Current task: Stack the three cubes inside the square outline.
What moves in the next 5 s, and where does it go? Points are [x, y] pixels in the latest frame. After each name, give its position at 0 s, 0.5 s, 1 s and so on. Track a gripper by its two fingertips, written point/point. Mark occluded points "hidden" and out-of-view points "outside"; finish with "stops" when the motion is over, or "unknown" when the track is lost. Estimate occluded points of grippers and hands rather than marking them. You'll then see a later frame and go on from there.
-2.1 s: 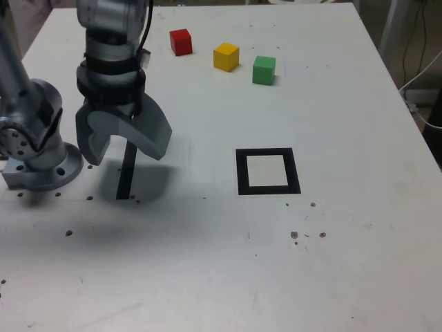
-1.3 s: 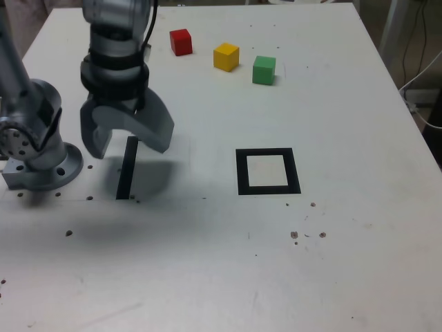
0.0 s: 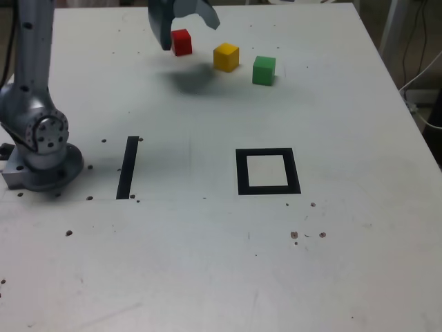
red cube: [181, 42] [181, 42] [181, 42] [181, 42] [180, 44] [179, 46] [189, 41] [207, 63] [220, 100] [238, 127] [251, 143]
gripper: [210, 42]/[166, 44] [203, 46]/[162, 44] [201, 52]/[164, 48] [180, 52]/[167, 51] [181, 53]/[169, 52] [183, 55]/[170, 53] [190, 45]/[175, 43] [214, 76]/[198, 73] [225, 111]/[208, 107] [244, 143]/[226, 138] [263, 160]/[245, 156]

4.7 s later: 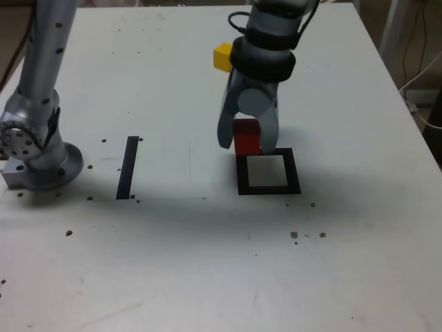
red cube: [247, 137] [254, 147] [262, 156] [266, 163] [262, 161] stops
gripper: [253, 150]/[235, 145] [265, 166]/[247, 161] [301, 179]/[252, 167] [295, 176]/[239, 161] [278, 108]/[225, 99] [279, 58]/[231, 56] [264, 48]/[225, 50] [256, 55]/[222, 57] [248, 64]/[223, 66] [237, 66]/[226, 67] [236, 63]/[225, 64]

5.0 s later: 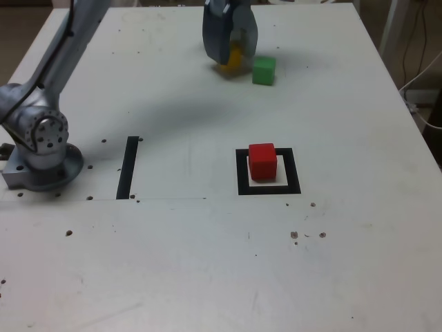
yellow cube: [229, 56] [238, 46] [245, 73] [249, 100] [255, 113] [259, 123] [262, 133] [265, 141] [269, 143] stops
gripper: [236, 63]/[225, 64] [245, 56]/[233, 56] [255, 78]/[239, 76] [255, 114]/[237, 111] [261, 130]/[243, 127] [264, 146]/[246, 142] [268, 153]/[251, 150] [269, 156]/[252, 152] [312, 161]/[251, 149] [301, 135]/[241, 124] [288, 78]/[234, 69]

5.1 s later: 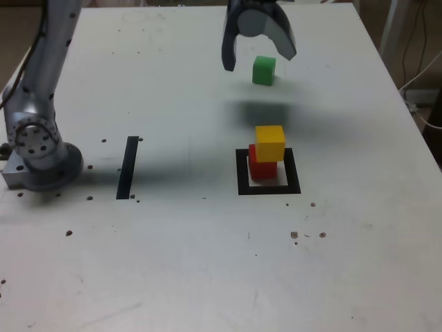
green cube: [264, 71] [264, 71] [264, 71] [264, 71] [262, 69] [269, 57] [272, 61] [268, 82] [264, 102] [267, 111] [269, 116]
gripper: [286, 75]/[234, 65] [288, 66]/[241, 55] [290, 80]/[251, 70] [264, 82]/[253, 79] [263, 83]/[252, 80] [276, 67]/[264, 64] [269, 78]/[256, 75] [267, 106]/[252, 104] [268, 119]/[252, 116] [270, 130]/[255, 127] [273, 133]/[257, 129]

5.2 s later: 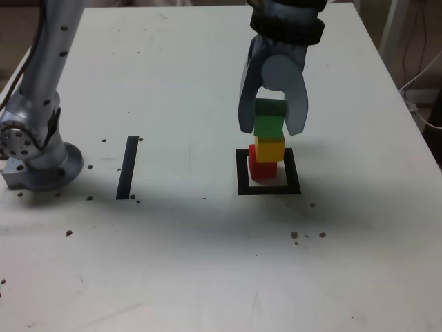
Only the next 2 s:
gripper: [273, 135]/[258, 131] [317, 144]/[253, 129] [314, 137]/[249, 122] [256, 99]/[191, 86] [194, 128]/[131, 116]

